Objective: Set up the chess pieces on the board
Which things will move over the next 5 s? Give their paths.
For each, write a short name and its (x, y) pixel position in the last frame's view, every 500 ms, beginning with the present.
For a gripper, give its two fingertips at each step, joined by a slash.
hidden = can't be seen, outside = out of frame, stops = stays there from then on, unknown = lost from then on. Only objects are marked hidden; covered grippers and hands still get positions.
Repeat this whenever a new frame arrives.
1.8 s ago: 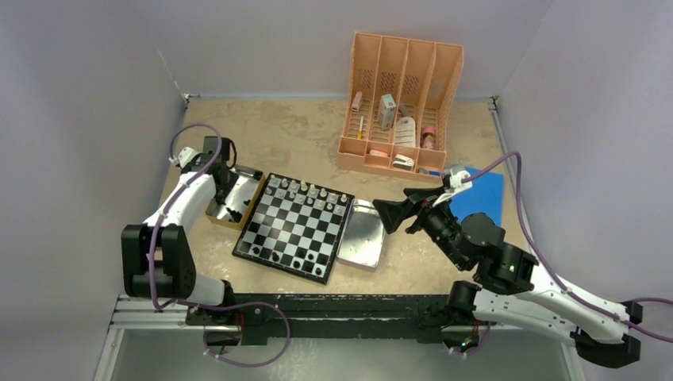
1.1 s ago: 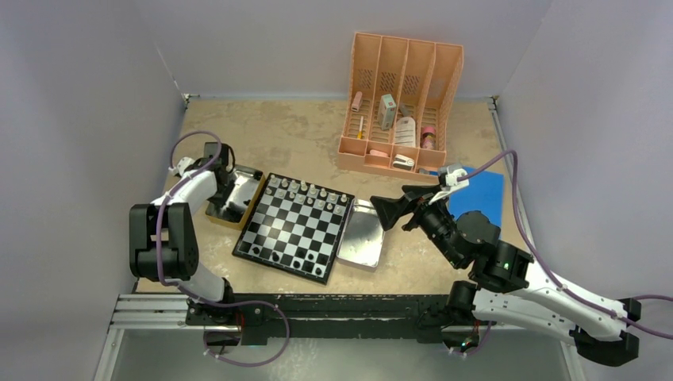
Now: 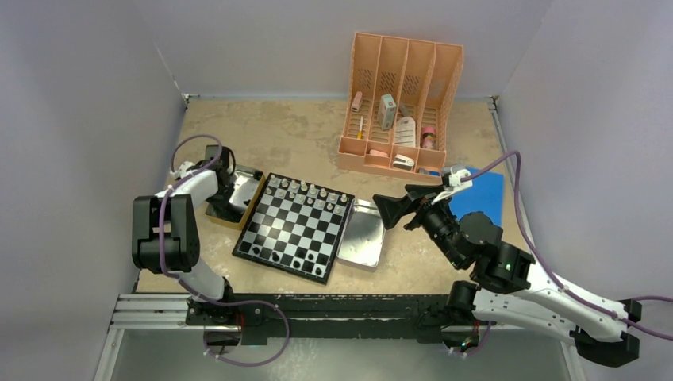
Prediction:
black chess pawn: hidden hidden hidden (256, 179) (290, 195) (303, 215) (307, 222) (309, 223) (309, 222) (307, 212) (304, 205)
robot's left gripper: (220, 205)/(223, 200) (221, 204)/(223, 202) (227, 195)/(229, 193) (257, 182)/(258, 181) (294, 193)/(295, 193) (304, 216)/(304, 216) (310, 224)/(310, 224) (311, 225)/(311, 226) (310, 225)/(311, 226) (307, 210)/(308, 211) (306, 208)/(307, 209)
robot's right gripper: (374, 194)/(403, 184) (373, 195)/(403, 185) (369, 195)/(399, 185) (363, 197)/(393, 186) (319, 214)/(340, 188) (320, 227)/(323, 209) (312, 228)/(310, 211) (310, 225)/(309, 214) (310, 224)/(309, 221) (306, 216)/(307, 211) (306, 215)/(307, 211)

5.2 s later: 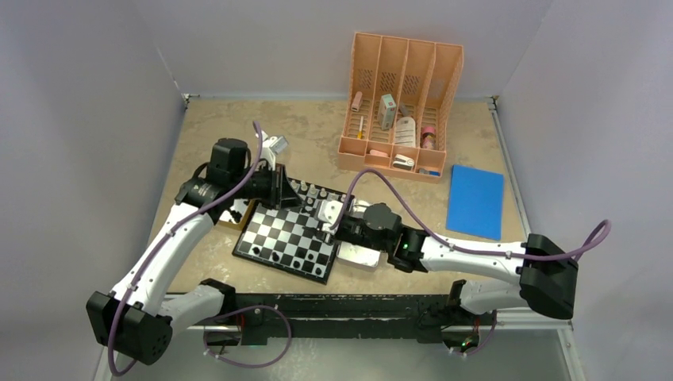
black chess pawn: (303, 202) (295, 217) (289, 229) (289, 239) (291, 244) (289, 246) (289, 246) (290, 246) (292, 244) stops
robot's left gripper: (304, 202)/(305, 203) (293, 211)/(295, 211) (288, 224)/(290, 224) (290, 241)/(292, 240) (289, 240)/(290, 240) (287, 241)/(289, 241) (287, 241)/(289, 240) (286, 241)/(290, 240) (286, 241)/(290, 240) (278, 219)/(298, 216) (251, 189)/(269, 182)
robot's right gripper: (302, 228)/(306, 214) (324, 243)/(336, 205) (329, 245)/(343, 209) (333, 246)/(346, 208) (333, 248)/(346, 210) (332, 248)/(345, 210) (332, 249)/(344, 211) (331, 250)/(343, 212) (330, 250)/(342, 213) (303, 233)/(324, 210) (303, 231)/(308, 227)

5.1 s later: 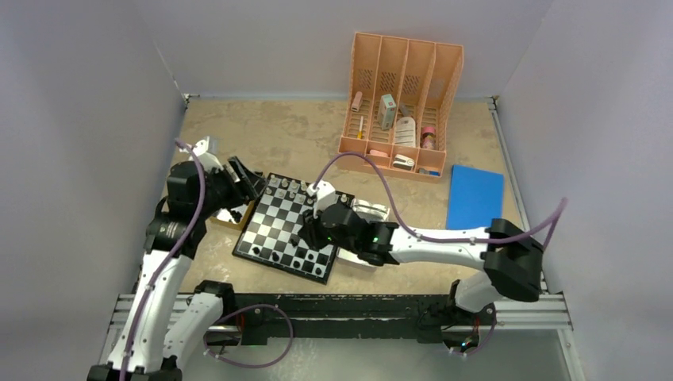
black chess pawn: (293, 241) hidden hidden hidden hidden hidden (309, 225) stops
robot's left gripper: (248, 187)/(266, 180) (230, 188)/(248, 184) (230, 191)/(248, 187) (234, 194)/(251, 191) (255, 209)/(266, 206) (286, 217)/(290, 216) (295, 216)/(297, 214) (308, 223)/(309, 222) stops
robot's right gripper: (299, 233)/(305, 229) (287, 240)/(295, 235) (290, 245)/(298, 239) (292, 244)/(297, 240) (296, 237)/(300, 235) (314, 220)/(317, 216) (313, 222)/(316, 218) (307, 229)/(309, 224) stops

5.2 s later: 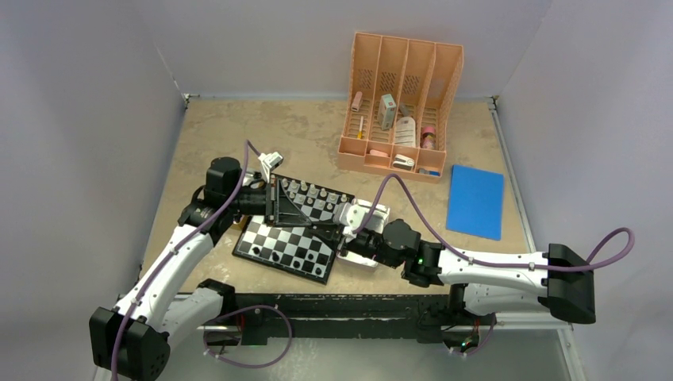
black chess pawn: (311, 226) (305, 222) (293, 222) hidden hidden hidden hidden hidden hidden (289, 249) (289, 249)
robot's left gripper: (310, 222)/(311, 221) (303, 213)/(304, 212) (292, 225)/(293, 225) (292, 240)/(294, 240) (291, 244)/(293, 244) (290, 245)/(293, 245) (290, 245)/(294, 245) (285, 247)/(292, 247) (289, 243)/(295, 243) (291, 234)/(300, 233) (261, 183)/(267, 181)
robot's right gripper: (308, 229)/(310, 225) (304, 239)/(320, 210) (327, 230)/(348, 200) (336, 228)/(358, 198) (336, 229)/(358, 199) (336, 228)/(359, 199) (336, 228)/(359, 199) (334, 229)/(357, 200) (333, 230)/(356, 200) (333, 229)/(356, 201) (329, 220)/(356, 199)

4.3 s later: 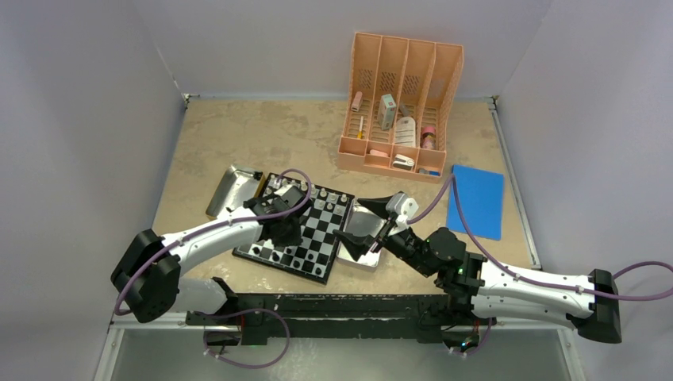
robot's left gripper: (289, 243)/(296, 242) (272, 198)/(282, 195) (246, 173)/(249, 169) (247, 172)/(250, 167) (250, 177)/(253, 172) (252, 181)/(254, 177) (254, 183)/(257, 178) (247, 189)/(250, 185) (245, 172)/(248, 165) (249, 174)/(252, 168) (252, 178)/(255, 173)
robot's right gripper: (333, 230)/(356, 201) (333, 222)/(359, 201) (321, 216)/(349, 195) (316, 211)/(345, 189) (315, 212)/(343, 189) (314, 208)/(343, 184) (307, 210)/(334, 184) (301, 212)/(327, 184) (295, 212)/(321, 184) (300, 206)/(327, 180) (304, 203)/(333, 178)

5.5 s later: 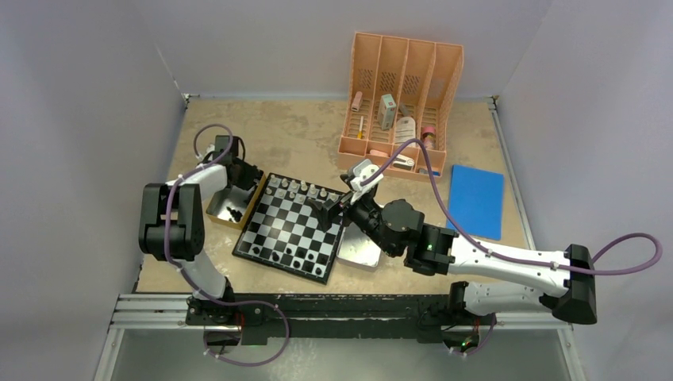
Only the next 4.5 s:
black chess piece: (258, 175) (254, 180) (250, 184) (246, 188) (245, 189) (245, 189) hidden hidden hidden (312, 194)
robot's left gripper: (255, 181)/(258, 176) (254, 181)/(256, 177) (244, 189)/(245, 185) (238, 185)/(241, 179) (239, 189)/(244, 180) (240, 186)/(244, 178) (243, 187)/(244, 185) (239, 170)/(241, 168) (272, 169)/(274, 167) (312, 192)/(313, 192)
robot's right gripper: (308, 199)/(339, 176) (309, 201)/(339, 177) (305, 207)/(332, 181) (303, 208)/(330, 182) (303, 209)/(330, 182) (303, 208)/(330, 181) (304, 208)/(331, 180) (311, 206)/(339, 182) (304, 207)/(320, 196) (302, 207)/(315, 201)

